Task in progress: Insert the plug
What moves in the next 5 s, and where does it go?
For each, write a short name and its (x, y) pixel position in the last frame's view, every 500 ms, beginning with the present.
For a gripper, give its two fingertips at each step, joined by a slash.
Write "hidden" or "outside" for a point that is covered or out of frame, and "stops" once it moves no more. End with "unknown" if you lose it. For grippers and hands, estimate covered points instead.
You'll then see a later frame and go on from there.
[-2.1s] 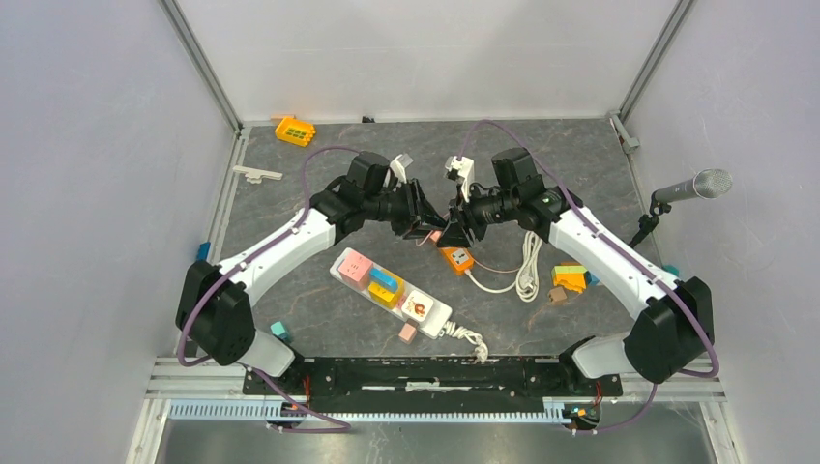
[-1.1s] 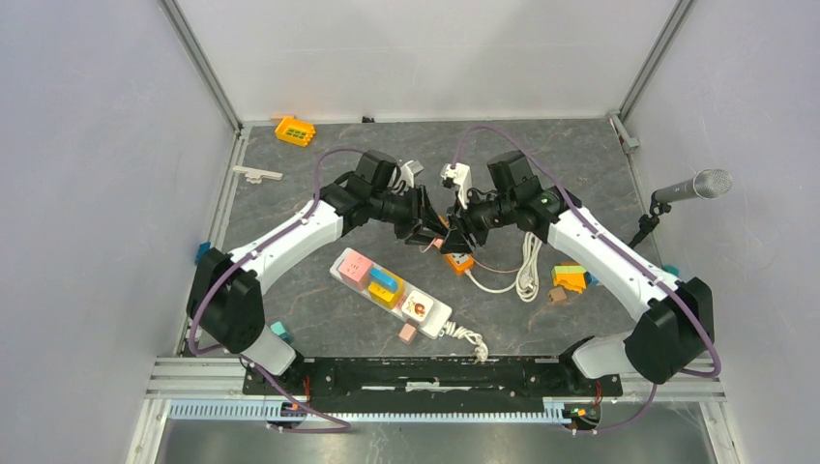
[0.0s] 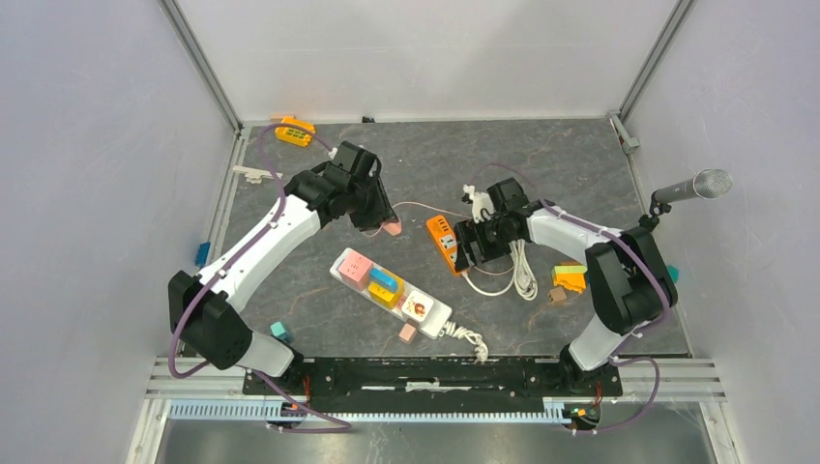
pink plug with thin cable: (392, 227) (392, 236) (398, 242) (418, 234) (437, 226) (435, 226) (448, 223) (451, 227) (453, 228) (456, 227) hidden
orange power strip: (447, 244) (423, 255) (425, 256) (440, 246) (456, 236) stops
robot's left gripper: (386, 223)/(396, 218) (386, 233)/(396, 228) (392, 239)/(403, 234) (386, 251)/(396, 247) (430, 227)/(439, 223) (429, 224)/(439, 221) (442, 217)/(452, 214) (443, 224)/(454, 222) (447, 225)/(457, 223) stops
robot's right gripper: (456, 269)/(479, 260) (435, 266)/(456, 260) (458, 250)/(481, 247) (467, 261)/(490, 258) (468, 289)/(481, 287) (463, 277)/(476, 275) (481, 254)/(498, 253) (481, 250)/(507, 248) stops

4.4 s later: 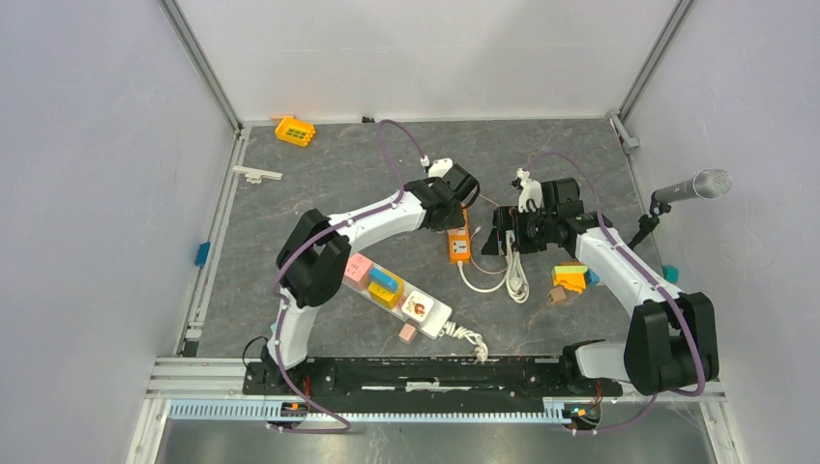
robot's left gripper: (446, 225)/(457, 223) (449, 226)/(459, 225) (450, 228)/(460, 227) (449, 230)/(460, 230) (449, 234)/(459, 233) (449, 235)/(459, 234) (450, 236)/(460, 235) (449, 234)/(459, 234) (450, 240)/(468, 239) (438, 249)/(472, 250) (422, 225)/(458, 223)
robot's right gripper: (483, 251)/(510, 247) (484, 250)/(511, 247) (486, 252)/(514, 249) (487, 256)/(515, 253) (487, 260)/(515, 257) (487, 259)/(515, 256) (487, 256)/(515, 254) (488, 255)/(516, 253) (488, 250)/(516, 248) (492, 235)/(522, 232) (513, 237)/(548, 240)

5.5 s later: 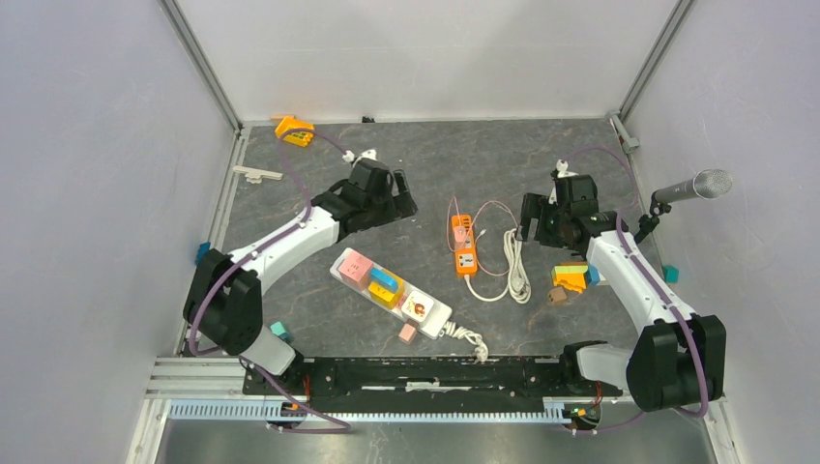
silver microphone on tripod: (669, 209) (669, 209) (669, 209) (669, 209) (669, 209) (669, 209) (669, 209) (664, 204) (655, 197) (640, 188) (635, 185)
robot's left gripper: (385, 218)/(417, 208) (350, 204)/(379, 190) (319, 184)/(345, 166) (300, 182)/(327, 165) (288, 204)/(316, 188) (298, 207)/(328, 196) (309, 203)/(339, 195) (309, 210)/(340, 202) (310, 227)/(337, 206) (332, 280)/(347, 248) (332, 278)/(347, 246)
robot's right gripper: (518, 234)/(554, 241) (515, 235)/(550, 243) (507, 212)/(540, 224) (524, 211)/(559, 217) (541, 209)/(580, 213) (554, 184)/(592, 196) (587, 104)/(623, 127) (555, 142)/(584, 164) (532, 166)/(564, 182) (523, 194)/(556, 204) (519, 184)/(552, 189)

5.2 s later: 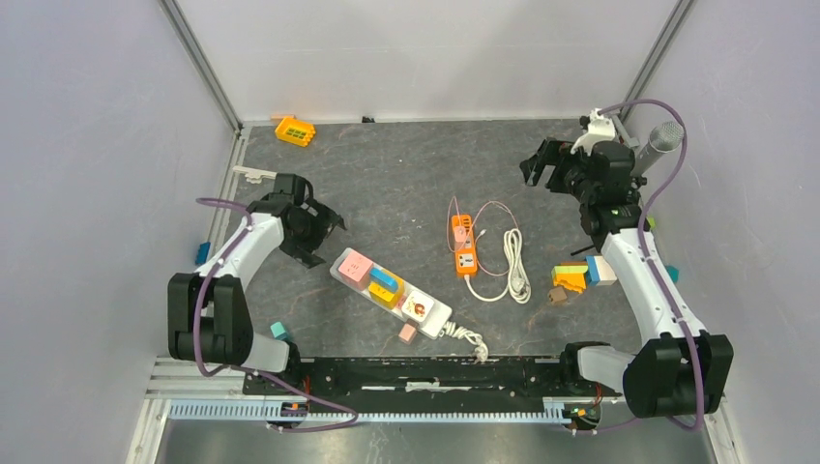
white power strip with colourful adapters: (391, 292) (391, 292) (391, 292) (391, 292) (391, 292) (393, 293) (404, 296) stops
silver microphone on tripod: (637, 186) (656, 200) (671, 211) stops
robot's left gripper: (325, 259)/(343, 230) (320, 246)/(343, 220) (323, 248)/(347, 224) (321, 249)/(346, 226) (320, 252)/(346, 229) (330, 270)/(357, 248) (355, 277)/(383, 259) (368, 265)/(392, 251) (354, 245)/(384, 231) (332, 197)/(362, 179) (327, 184)/(357, 166)
robot's right gripper: (522, 164)/(556, 167) (525, 126)/(562, 120) (524, 88)/(565, 71) (456, 153)/(488, 135) (463, 220)/(493, 209) (468, 248)/(498, 238) (463, 240)/(492, 229) (465, 241)/(494, 229) (444, 235)/(469, 221) (434, 269)/(454, 249) (472, 323)/(483, 312)

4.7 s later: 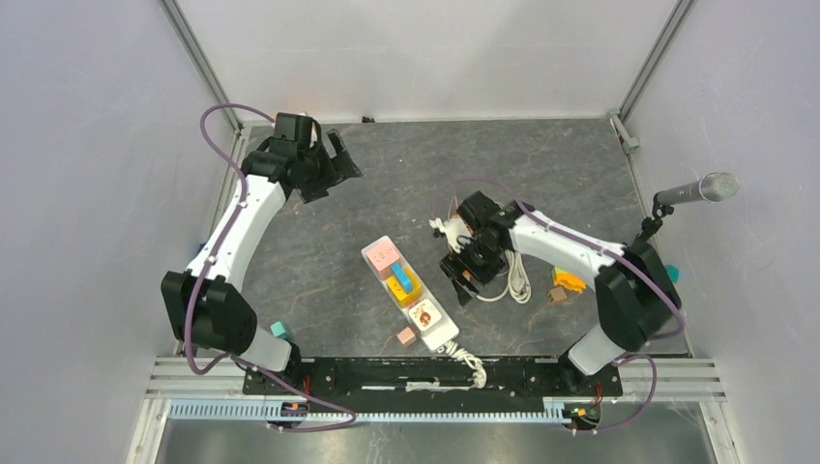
pink plug with thin cable: hidden (460, 235) hidden (456, 228) (456, 228) (456, 228) (452, 226) (420, 210) (363, 196) stops
orange power strip: hidden (463, 244) (460, 240) (460, 240) (460, 240) (460, 240) (456, 237) (425, 222) (369, 208) stops
coiled white cord: (516, 267) (516, 267) (516, 267) (516, 267) (516, 267) (516, 267) (510, 261) (466, 227) (419, 237) stops
white power strip with colourful adapters: (410, 294) (407, 293) (396, 291) (338, 284) (324, 282) stops
small pink cube: (406, 337) (399, 335) (371, 328) (315, 322) (302, 320) stops
silver microphone on tripod: (671, 211) (671, 211) (671, 211) (671, 211) (671, 211) (671, 211) (671, 211) (671, 211) (671, 211) (673, 212) (689, 214)
robot's left gripper: (330, 191)/(360, 173) (323, 179)/(353, 161) (310, 156)/(341, 136) (309, 161)/(341, 142) (324, 166)/(354, 149) (323, 167)/(353, 149) (316, 166)/(346, 147) (308, 172)/(339, 154) (314, 177)/(344, 159) (325, 180)/(354, 163) (314, 196)/(345, 181)
robot's right gripper: (461, 303)/(478, 285) (463, 330)/(470, 322) (413, 324)/(421, 320) (342, 251)/(351, 247) (404, 211)/(427, 199) (485, 245)/(518, 240) (503, 259)/(520, 257) (445, 206)/(449, 204) (412, 227)/(432, 218) (490, 211)/(524, 204) (564, 278)/(602, 291)

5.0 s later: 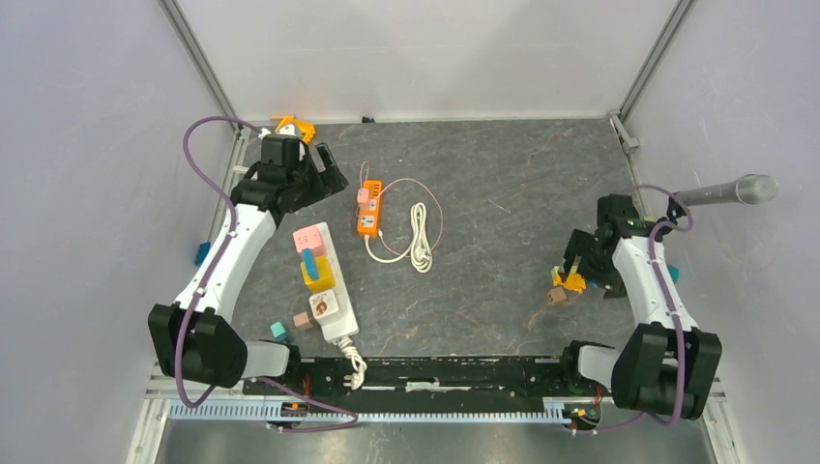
silver microphone on tripod: (691, 214) (674, 208) (548, 150) (497, 155) (448, 161) (439, 162) (439, 162) (453, 164) (470, 168) stops
yellow-orange toy brick stack: (570, 277) (570, 276) hidden hidden (475, 228) stops
small brown wooden cube: (557, 295) (550, 285) (473, 250) stops
robot's left gripper: (314, 196)/(345, 182) (312, 190)/(344, 175) (313, 195)/(345, 181) (325, 198)/(355, 181) (326, 200)/(355, 181) (325, 200)/(354, 181) (323, 199)/(353, 181) (313, 191)/(345, 175) (316, 190)/(348, 175) (331, 183)/(361, 167) (315, 205)/(343, 186)
robot's right gripper: (565, 280)/(603, 295) (555, 278)/(589, 295) (462, 250)/(490, 248) (466, 256)/(496, 253) (485, 234)/(514, 235) (481, 206)/(510, 201) (464, 161)/(488, 159) (495, 202)/(507, 205) (494, 190)/(513, 192) (486, 206)/(510, 203) (493, 212)/(522, 207)

